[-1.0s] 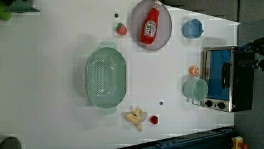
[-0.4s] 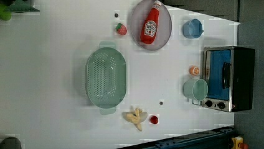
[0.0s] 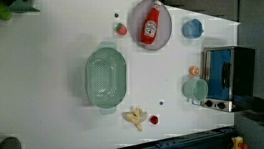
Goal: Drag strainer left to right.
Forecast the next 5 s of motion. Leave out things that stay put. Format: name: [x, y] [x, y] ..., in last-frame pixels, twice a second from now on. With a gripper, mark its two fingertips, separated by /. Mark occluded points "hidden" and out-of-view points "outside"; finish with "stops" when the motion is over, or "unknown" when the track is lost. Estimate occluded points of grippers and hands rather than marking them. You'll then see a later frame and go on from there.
green oval strainer: [106, 77] [106, 77] [106, 77] [107, 78] [109, 79] [116, 81] [127, 81] [143, 81] [153, 79] [162, 77] [172, 76]
black robot gripper: [233, 98]/[237, 113] [148, 93]/[164, 110] [117, 85]/[127, 105] [111, 79]/[117, 99] [113, 76]/[118, 95] [121, 75]/[124, 94] [130, 72]/[133, 90] [141, 74]/[144, 91] [152, 72]/[154, 89] [162, 70]/[164, 87] [172, 70]/[174, 86]

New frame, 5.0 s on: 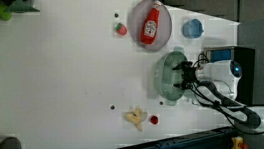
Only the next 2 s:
green oval strainer: [172, 76] [179, 79] [181, 80] stops
black robot gripper: [172, 69]/[173, 85] [177, 74]/[178, 89] [195, 71]/[198, 89] [218, 67]/[224, 87] [234, 63]/[241, 85]

